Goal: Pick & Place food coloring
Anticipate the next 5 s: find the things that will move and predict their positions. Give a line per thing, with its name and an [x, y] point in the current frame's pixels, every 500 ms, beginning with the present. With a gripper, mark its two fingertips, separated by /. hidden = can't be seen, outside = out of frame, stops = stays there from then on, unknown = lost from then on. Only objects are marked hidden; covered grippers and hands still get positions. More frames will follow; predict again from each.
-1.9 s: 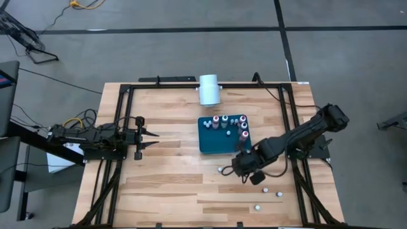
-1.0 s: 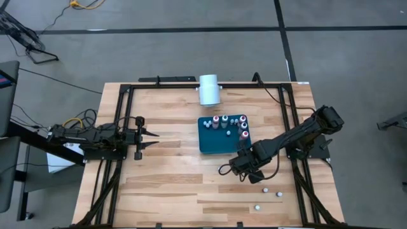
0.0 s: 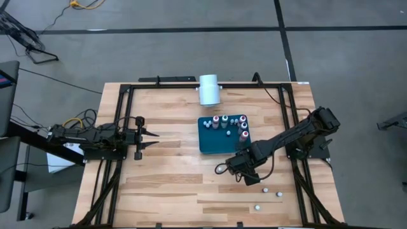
robot's right gripper: [242, 169]/[240, 162] [243, 166]/[241, 159] [243, 169]/[242, 162] [243, 169]/[241, 162] [241, 167]/[240, 161] [241, 165]/[240, 163] [238, 167]/[237, 165] [239, 158]/[238, 156] [236, 143]/[235, 141] [231, 135]/[231, 133] [224, 136]/[223, 134]

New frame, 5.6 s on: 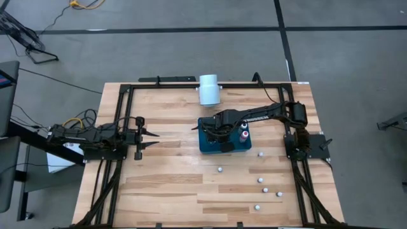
robot's right gripper: [221, 138]/[220, 135] [221, 139]/[219, 133] [221, 140]/[219, 133] [223, 154]/[220, 146] [225, 170]/[222, 163] [222, 173]/[219, 166] stops

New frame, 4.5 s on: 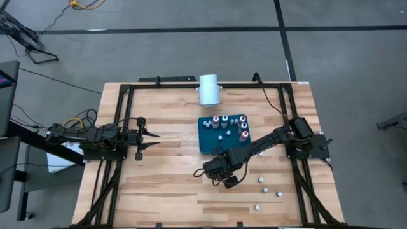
robot's right gripper: [221, 172]/[218, 166] [220, 172]/[217, 166] [219, 170]/[217, 168] [211, 164]/[210, 162] [207, 137]/[206, 135] [211, 136]/[210, 134] [215, 137]/[214, 134] [214, 138]/[213, 134] [216, 137]/[215, 130] [239, 144]/[240, 137] [252, 151]/[256, 144]

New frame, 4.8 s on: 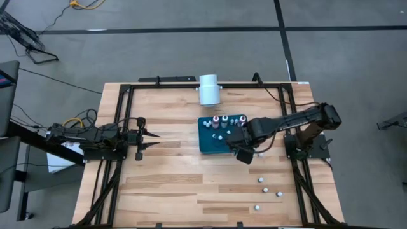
robot's right gripper: [247, 147]/[251, 139] [259, 156]/[264, 149] [259, 156]/[264, 150] [258, 157]/[262, 152] [258, 155]/[259, 153] [249, 161]/[250, 159] [234, 156]/[234, 153] [228, 142]/[227, 139] [231, 140]/[231, 137] stops

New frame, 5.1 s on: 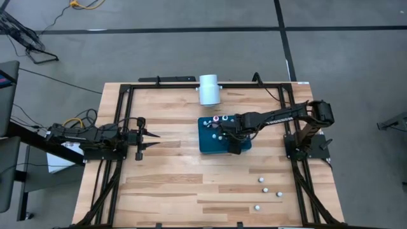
robot's right gripper: [232, 139]/[232, 134] [238, 146]/[240, 140] [251, 166]/[256, 158] [260, 178]/[267, 171] [259, 182]/[266, 174] [258, 181]/[264, 175] [259, 180]/[260, 178] [251, 181]/[252, 178] [240, 175]/[240, 172] [224, 164]/[224, 161] [218, 143]/[217, 141]

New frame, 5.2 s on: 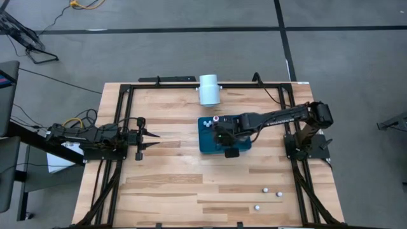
robot's right gripper: [223, 141]/[223, 138] [226, 141]/[225, 139] [226, 143]/[225, 140] [226, 144]/[225, 138] [238, 146]/[238, 139] [249, 162]/[251, 155] [260, 177]/[265, 172] [267, 188]/[272, 183] [265, 191]/[270, 186] [265, 193]/[270, 188] [263, 191]/[267, 187]

